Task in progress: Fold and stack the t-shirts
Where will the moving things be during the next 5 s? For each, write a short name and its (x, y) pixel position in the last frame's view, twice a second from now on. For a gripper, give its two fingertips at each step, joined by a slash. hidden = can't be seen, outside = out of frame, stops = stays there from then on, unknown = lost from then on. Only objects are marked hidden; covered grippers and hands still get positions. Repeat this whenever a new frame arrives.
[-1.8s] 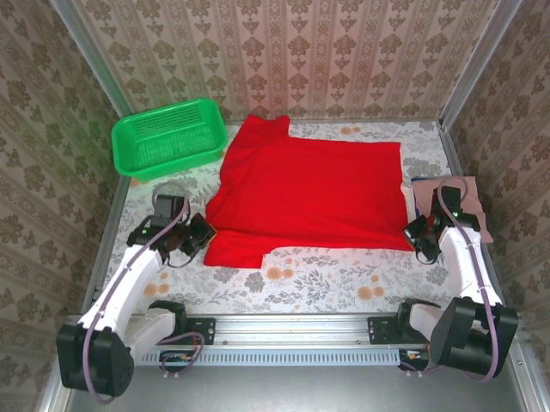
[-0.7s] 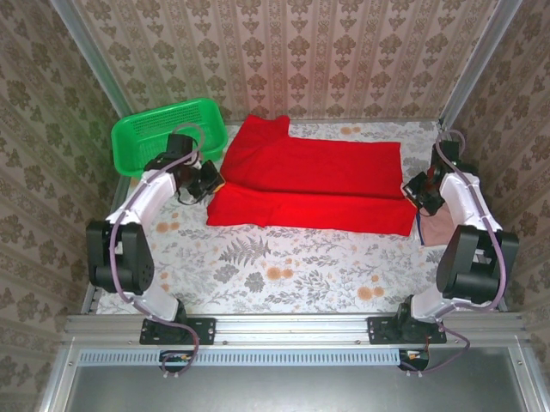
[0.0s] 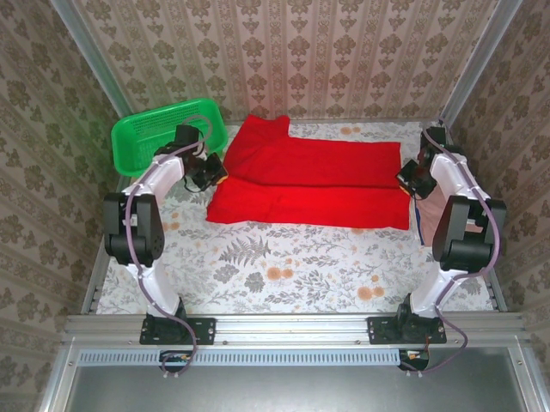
red t-shirt: (306, 179) (306, 179) (306, 179) (305, 180) (302, 197) (299, 213) (300, 215) (302, 217) (306, 220) stops
robot's left gripper: (225, 177)/(225, 177) (218, 180)/(235, 165) (228, 195)/(247, 179) (219, 208)/(237, 191) (211, 232)/(230, 216) (202, 257)/(224, 239) (215, 216)/(237, 201) (224, 219)/(246, 206) (218, 224)/(240, 210) (222, 180)/(238, 175) (229, 168)/(241, 168)
robot's right gripper: (405, 189)/(405, 189) (397, 176)/(411, 187) (366, 193)/(379, 200) (368, 209)/(380, 216) (371, 224)/(383, 231) (373, 242)/(388, 251) (363, 202)/(378, 210) (365, 202)/(378, 212) (377, 210)/(390, 220) (372, 198)/(386, 207) (371, 198)/(386, 207)

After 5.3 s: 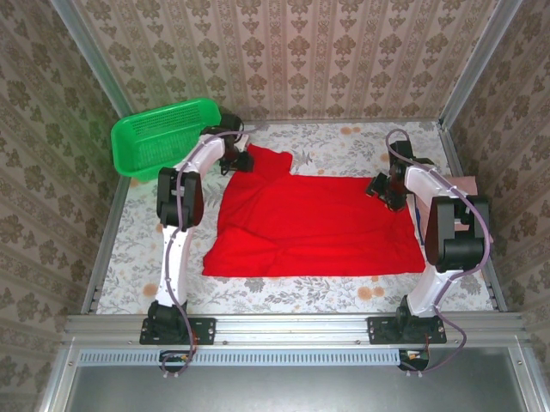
robot's left gripper: (237, 169)/(249, 170) (240, 172)/(244, 172) (242, 174)/(242, 174) (239, 166)/(239, 166) (239, 166)/(239, 166) (239, 168)/(239, 168) (239, 168)/(239, 168) (239, 168)/(239, 168) (238, 169)/(238, 169) (233, 164)/(233, 164) (224, 161)/(224, 161)
robot's right gripper: (371, 195)/(385, 204) (370, 195)/(384, 205) (376, 185)/(390, 195) (388, 169)/(401, 177) (397, 168)/(409, 175) (396, 169)/(408, 177) (397, 172)/(408, 180) (394, 172)/(404, 178) (393, 172)/(398, 176) (390, 174)/(390, 174) (383, 164)/(383, 164)

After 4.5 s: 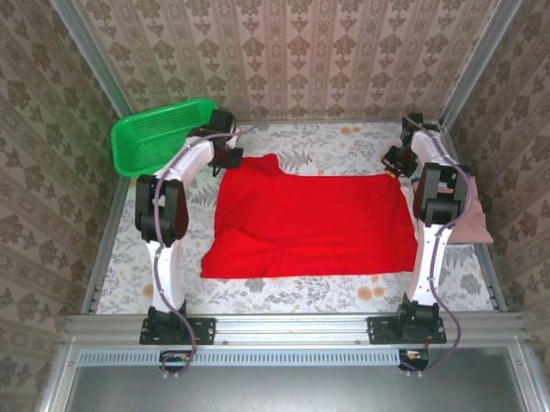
red t-shirt: (308, 222) (308, 226) (308, 230) (308, 234) (308, 241) (308, 243) stops
robot's left gripper: (232, 164)/(232, 164) (224, 161)/(224, 161) (220, 163)/(220, 163) (215, 194)/(215, 194) (216, 218)/(216, 218) (221, 242)/(221, 242) (223, 250)/(223, 250) (223, 265)/(223, 265) (220, 268)/(220, 268) (219, 264)/(223, 279) (208, 228)/(230, 246)
robot's right gripper: (389, 174)/(389, 174) (383, 164)/(383, 164) (391, 176)/(391, 176) (407, 201)/(407, 201) (413, 219)/(413, 219) (412, 231)/(412, 231) (413, 230)/(413, 230) (413, 239)/(413, 239) (415, 246)/(415, 246) (408, 243)/(421, 253) (394, 213)/(414, 224)

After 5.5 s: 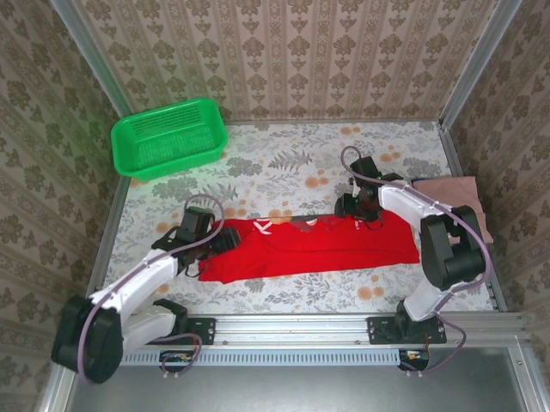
red t-shirt: (309, 245) (316, 235) (322, 231) (323, 230) (323, 229) (326, 215) (346, 205) (346, 205) (345, 205) (333, 206) (327, 207)
robot's left gripper: (216, 245)/(235, 238) (228, 221)/(241, 217) (250, 180)/(264, 178) (232, 167)/(257, 164) (206, 192)/(236, 190) (218, 189)/(248, 192) (242, 183)/(269, 191) (316, 176)/(329, 200) (327, 198)/(332, 223) (310, 200)/(315, 225) (296, 200)/(302, 225)
robot's right gripper: (341, 214)/(358, 216) (349, 226)/(362, 229) (358, 245)/(373, 251) (325, 190)/(342, 191) (261, 194)/(274, 192) (279, 167)/(292, 169) (322, 141)/(336, 148) (375, 177)/(389, 188) (402, 200)/(417, 213) (396, 203)/(411, 215) (370, 207)/(387, 216)

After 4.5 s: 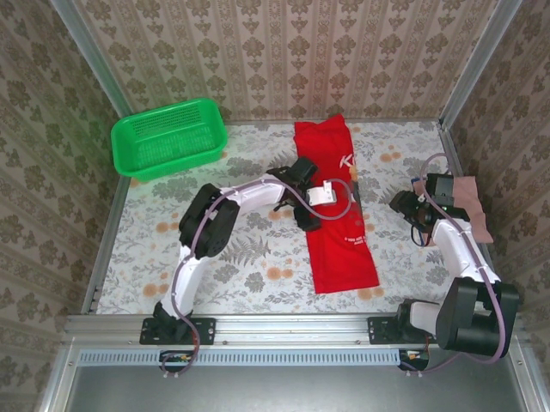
red t-shirt: (333, 206) (328, 207) (322, 208) (320, 208) (320, 207) (320, 206) (320, 206) (320, 206) (320, 207) (320, 210) (320, 212)
robot's left gripper: (312, 200)/(317, 225) (296, 200)/(302, 225) (284, 184)/(297, 210) (272, 187)/(292, 209) (270, 191)/(290, 214) (268, 198)/(284, 223) (251, 219)/(260, 249) (248, 234)/(255, 264) (246, 235)/(253, 265) (244, 235)/(251, 266) (242, 240)/(250, 270)
robot's right gripper: (396, 203)/(412, 215) (372, 207)/(389, 216) (346, 184)/(359, 190) (338, 174)/(345, 178) (333, 164)/(344, 170) (330, 196)/(350, 193) (311, 273)/(317, 250) (320, 292)/(320, 273) (319, 293)/(319, 279) (317, 286)/(317, 284) (318, 295)/(318, 281)

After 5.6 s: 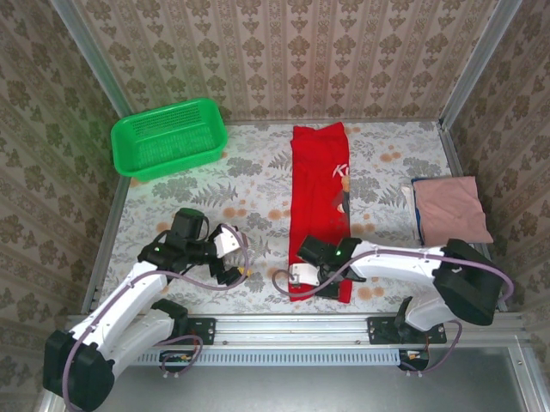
red t-shirt: (320, 215) (321, 212) (321, 203) (321, 194) (321, 185) stops
robot's left gripper: (242, 240)/(250, 270) (243, 239)/(251, 269) (245, 235)/(252, 265) (247, 229)/(256, 258) (249, 225)/(258, 253) (252, 219)/(261, 246) (260, 206)/(272, 230) (267, 188)/(286, 203) (269, 189)/(288, 205) (274, 185)/(292, 201) (292, 173)/(305, 177)
robot's right gripper: (318, 289)/(318, 289) (321, 274)/(321, 274) (324, 234)/(324, 234) (320, 196)/(320, 196) (320, 186)/(320, 186) (317, 183)/(317, 182) (315, 179)/(325, 163) (317, 176)/(333, 172) (306, 188)/(319, 188) (322, 155)/(335, 157) (333, 177)/(340, 179)

